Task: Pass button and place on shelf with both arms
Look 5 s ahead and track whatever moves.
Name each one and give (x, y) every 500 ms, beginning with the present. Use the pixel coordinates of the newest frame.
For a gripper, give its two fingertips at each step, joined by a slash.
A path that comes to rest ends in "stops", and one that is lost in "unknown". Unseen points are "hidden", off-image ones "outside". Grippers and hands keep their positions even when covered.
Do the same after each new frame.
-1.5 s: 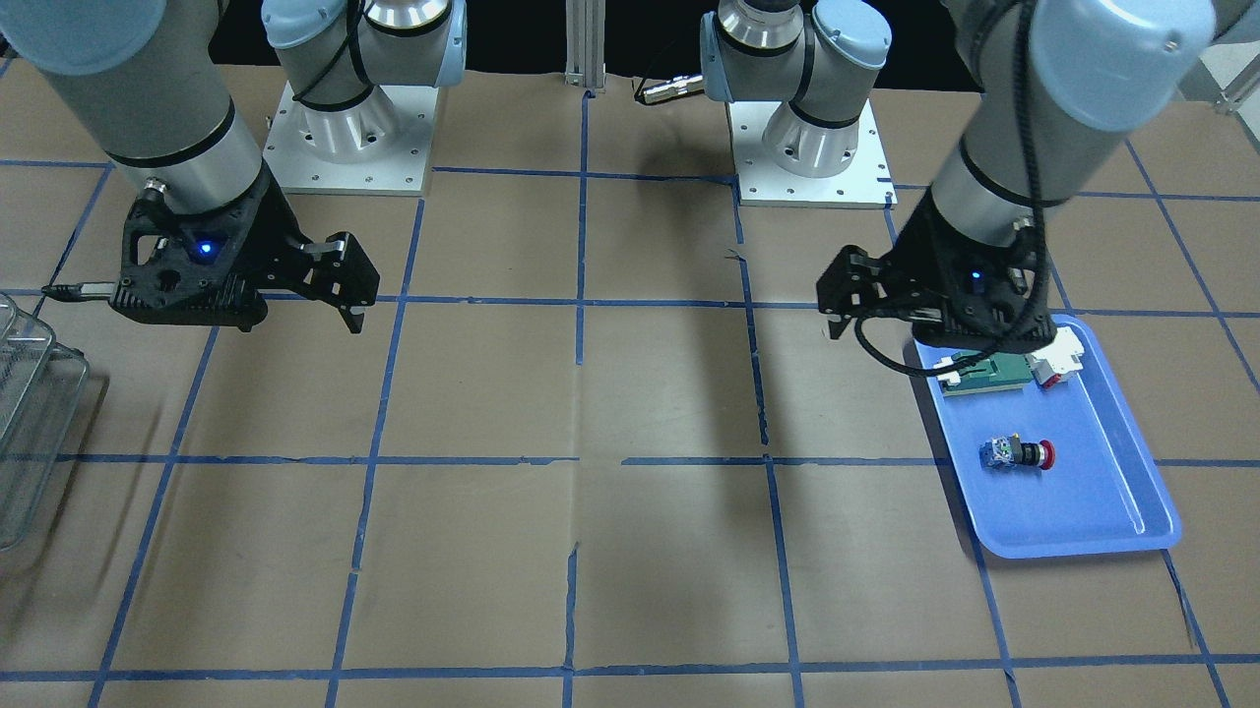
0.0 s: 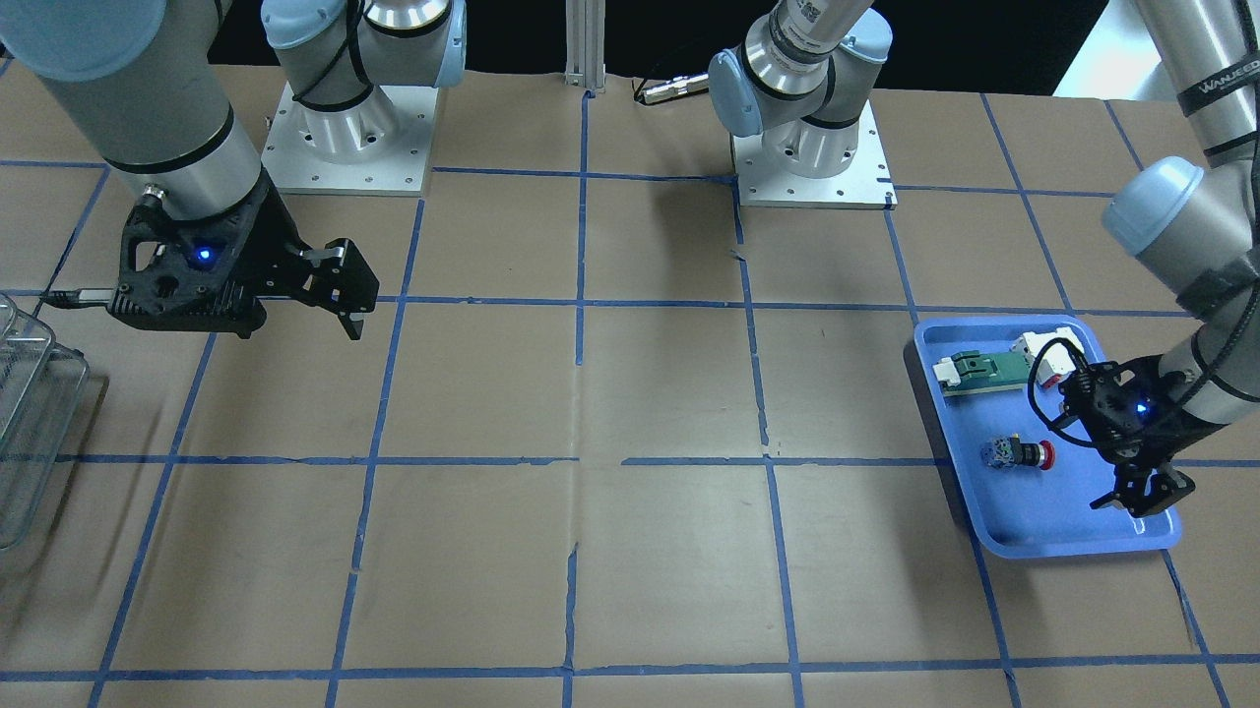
red push button switch: (1018, 454) (1018, 454) (1016, 454) (1004, 452) (991, 450) (854, 434) (702, 416) (563, 392) (487, 347) (445, 318) (423, 298)
robot's left gripper: (1092, 502)/(1052, 430) (1065, 505)/(1033, 440) (1056, 494)/(1031, 436) (1037, 479)/(1025, 450) (1006, 476)/(995, 447) (891, 470)/(882, 437) (714, 454)/(708, 419) (577, 426)/(570, 389) (495, 381)/(490, 342) (461, 349)/(457, 310) (445, 332)/(442, 294)
robot's right gripper: (354, 331)/(253, 329) (354, 331)/(253, 329) (354, 332)/(253, 330) (354, 331)/(253, 331) (356, 331)/(255, 332) (330, 304)/(218, 307) (329, 247)/(212, 269) (347, 200)/(239, 262) (328, 182)/(254, 271) (315, 202)/(277, 288) (325, 198)/(296, 285)

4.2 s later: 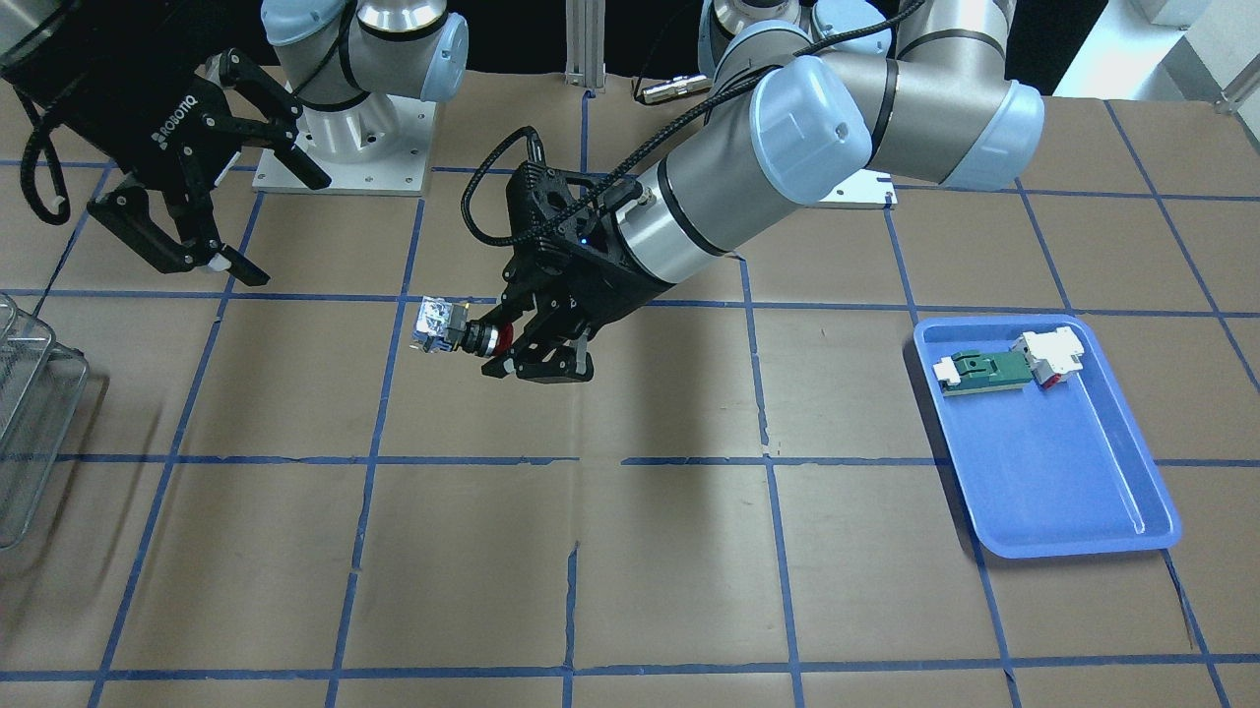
red push button switch: (459, 330) (437, 310) (415, 290) (397, 265) (380, 239) (372, 224) (378, 223) (380, 218) (381, 209) (382, 200) (382, 198)
robot's left gripper: (484, 368)/(480, 330) (453, 341)/(449, 302) (442, 329)/(439, 290) (424, 309)/(422, 271) (407, 280)/(406, 242) (406, 262)/(405, 224) (406, 252)/(405, 215) (407, 245)/(406, 209) (404, 236)/(404, 200) (405, 233)/(402, 197) (406, 237)/(403, 189)
robot's right gripper: (324, 190)/(266, 279) (317, 201)/(285, 288) (331, 197)/(303, 283) (365, 192)/(342, 278) (385, 189)/(365, 275) (397, 205)/(384, 267) (388, 210)/(376, 262) (387, 205)/(375, 256) (389, 199)/(376, 251) (390, 182)/(377, 227) (392, 178)/(378, 222)

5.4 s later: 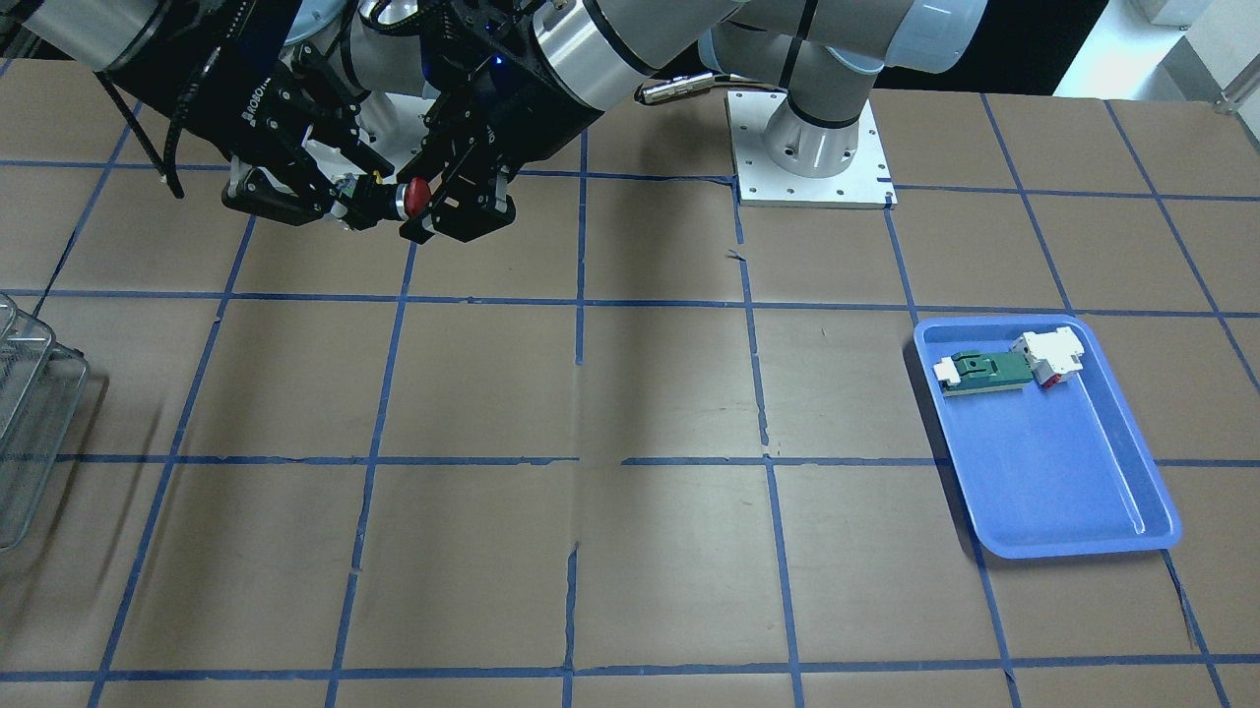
red push button switch: (382, 197) (241, 266) (100, 335) (2, 384) hidden hidden hidden hidden hidden hidden hidden
robot's left gripper: (416, 242)/(411, 190) (526, 282)/(503, 231) (715, 349)/(648, 292) (813, 350)/(728, 309) (856, 315)/(764, 300) (832, 274)/(740, 267) (824, 247)/(732, 239) stops
robot's right gripper: (386, 178)/(371, 222) (287, 209)/(264, 251) (44, 327)/(7, 368) outside outside outside outside outside (235, 264)/(130, 305) (325, 245)/(212, 264) (320, 257)/(208, 262)

